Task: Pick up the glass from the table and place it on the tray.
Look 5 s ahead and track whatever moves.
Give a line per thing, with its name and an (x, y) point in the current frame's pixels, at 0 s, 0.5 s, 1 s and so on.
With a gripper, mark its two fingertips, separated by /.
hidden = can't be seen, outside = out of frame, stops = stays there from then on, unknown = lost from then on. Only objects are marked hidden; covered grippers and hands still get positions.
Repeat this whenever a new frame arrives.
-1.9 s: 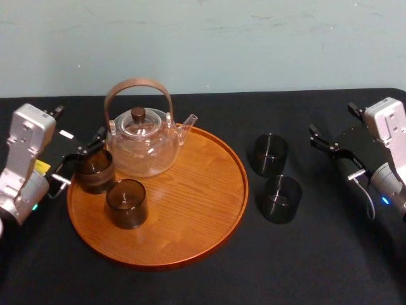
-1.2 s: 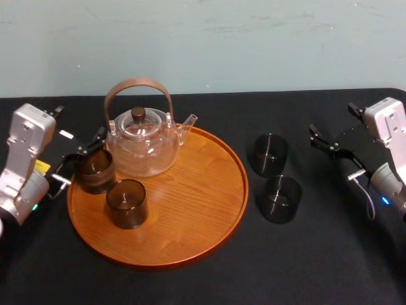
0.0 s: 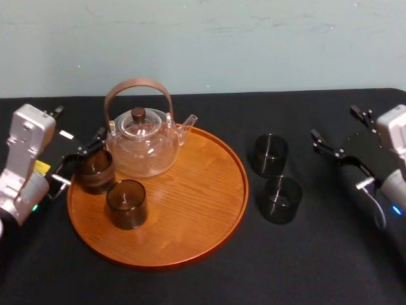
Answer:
robot's right gripper: (315, 127)/(352, 107) (313, 165)/(349, 138) (294, 199)/(325, 170) (289, 209)/(319, 181) (290, 213)/(318, 187) (288, 207)/(316, 183) (275, 198)/(303, 175) (268, 201)/(295, 178) (265, 203)/(291, 181) stops

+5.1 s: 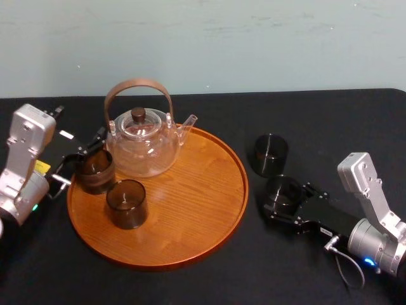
smoky glass cup: (282, 199) (280, 193) (265, 191) (230, 198) (209, 202) (197, 203) (191, 205) (191, 206) (192, 206) (191, 212) (191, 212)
robot's right gripper: (266, 204)/(290, 184) (263, 199)/(288, 178) (247, 199)/(271, 174) (213, 210)/(235, 181) (187, 209)/(209, 179) (175, 212)/(197, 182) (177, 212)/(198, 184) (175, 214)/(197, 186) (176, 214)/(198, 186) (175, 215)/(199, 184) (177, 211)/(202, 180)

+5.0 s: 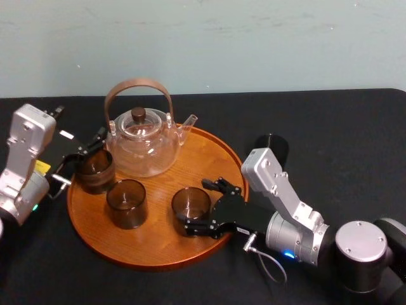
robot's right gripper: (177, 211)/(202, 180) (183, 194)/(208, 160) (226, 178)/(254, 147) (276, 187)/(304, 162) (299, 167)/(330, 149) (282, 165)/(310, 149) (271, 164)/(298, 147) (264, 162)/(291, 145) (259, 158)/(286, 141) stops

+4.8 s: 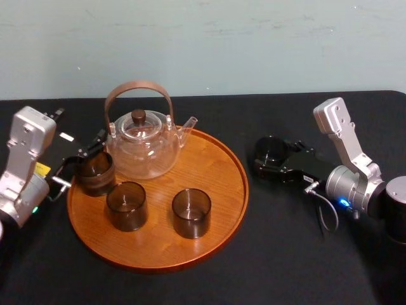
smoky glass cup: (270, 156) (270, 156) (270, 154) (267, 146) (245, 147) (224, 148) (215, 151) (217, 157) (219, 160) (218, 163) (218, 166)
robot's right gripper: (256, 157)/(283, 140) (258, 156)/(282, 141) (258, 154)/(282, 139) (256, 145)/(281, 127) (229, 151)/(253, 130) (207, 153)/(230, 131) (200, 155)/(223, 133) (205, 162)/(228, 140) (205, 164)/(228, 142) (204, 166)/(229, 141) (206, 159)/(232, 134)

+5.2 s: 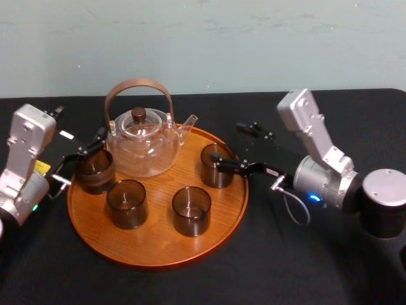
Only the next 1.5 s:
robot's right gripper: (211, 149)/(237, 124) (258, 134)/(287, 110) (307, 138)/(339, 118) (308, 139)/(340, 119)

